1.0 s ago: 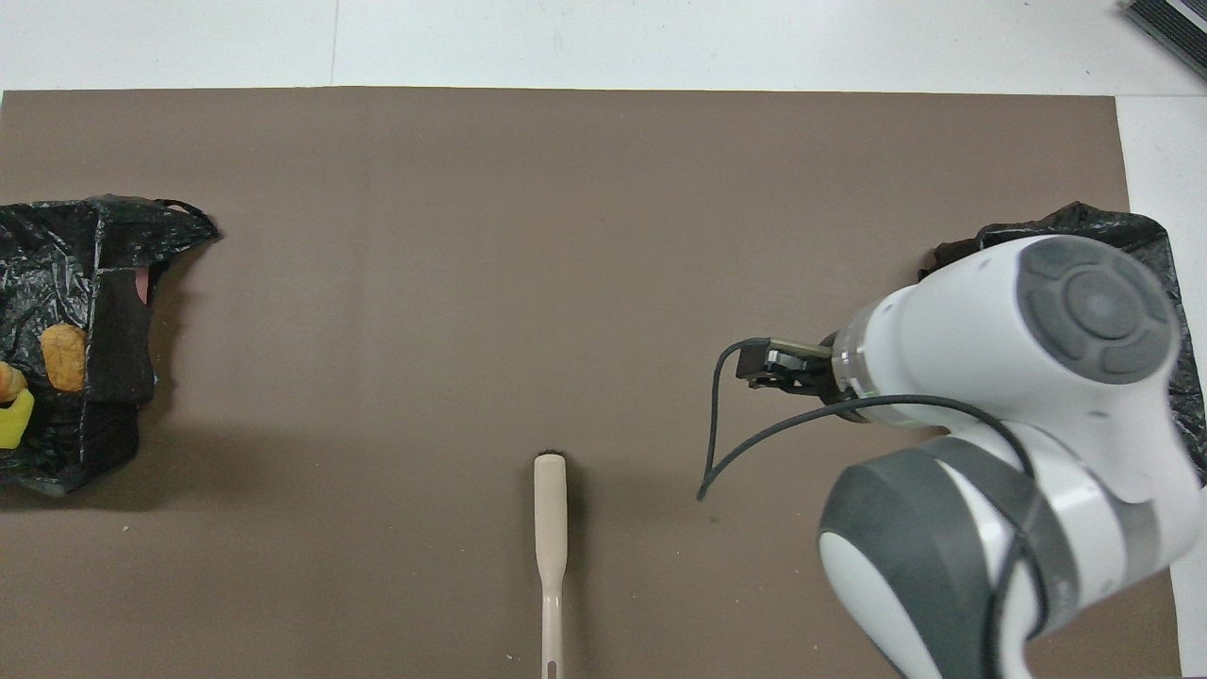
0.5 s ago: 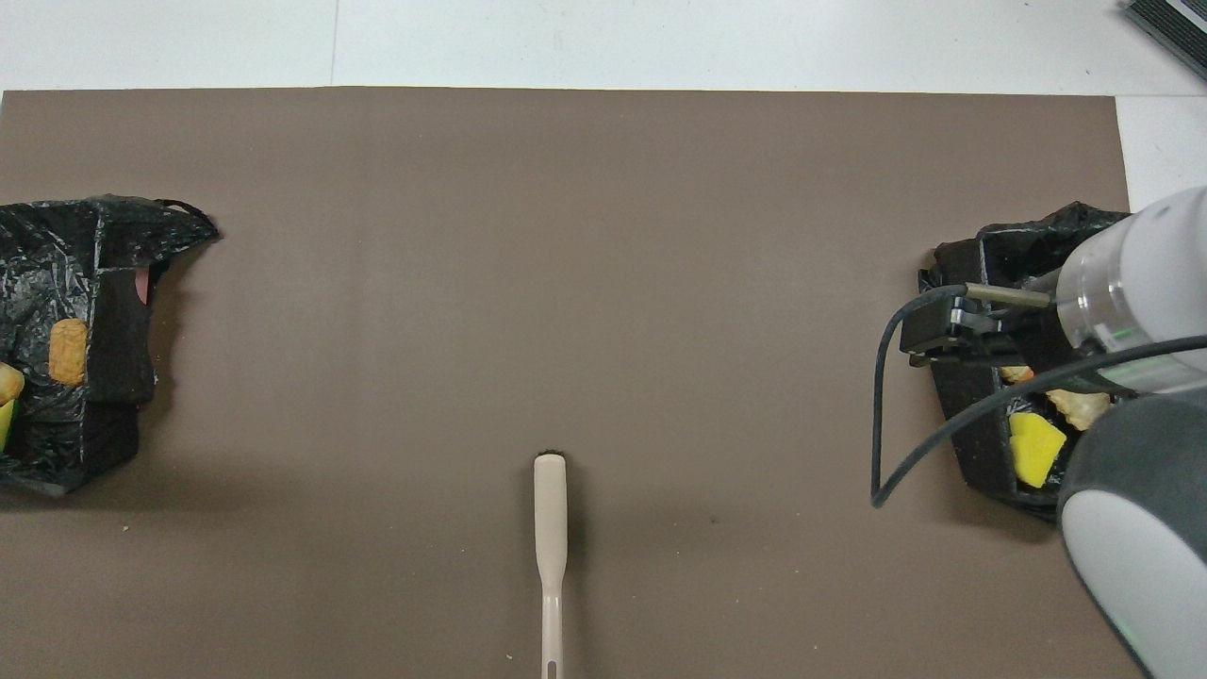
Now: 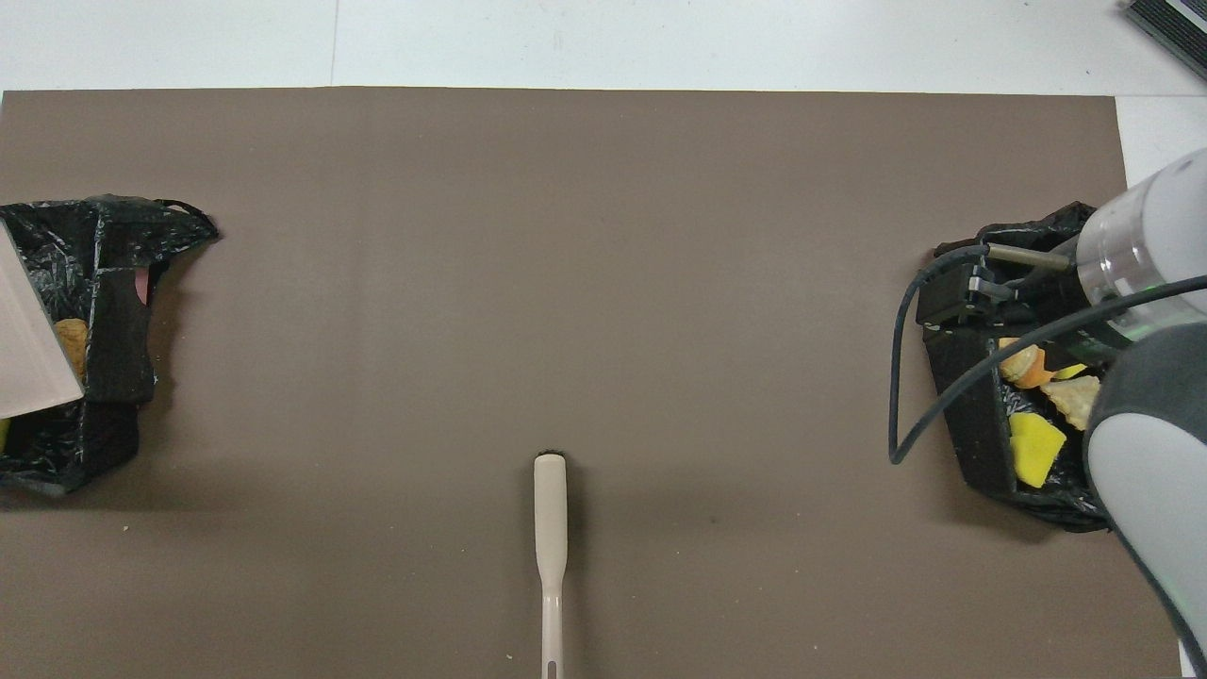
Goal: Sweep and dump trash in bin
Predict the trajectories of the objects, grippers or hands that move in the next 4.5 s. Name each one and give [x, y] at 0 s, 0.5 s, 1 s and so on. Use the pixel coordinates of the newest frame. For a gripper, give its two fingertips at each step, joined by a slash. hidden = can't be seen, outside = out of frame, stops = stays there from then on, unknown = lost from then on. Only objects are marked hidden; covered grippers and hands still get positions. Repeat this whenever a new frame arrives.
beige dustpan: [4, 347] [38, 313] [143, 277] [291, 257] [430, 253] [523, 260] [551, 262] stops
robot's left gripper: outside outside [137, 369]/[107, 362] [363, 350]/[334, 349] [515, 352]/[490, 355] [562, 346]/[540, 349] [560, 311]/[494, 324] [422, 259]/[345, 269] [268, 261]/[184, 264] [179, 281]/[89, 281]
robot's right gripper: [1043, 358]/[932, 332] [1046, 377]/[935, 351] [1052, 362]/[943, 350] [1072, 345]/[964, 337] stops

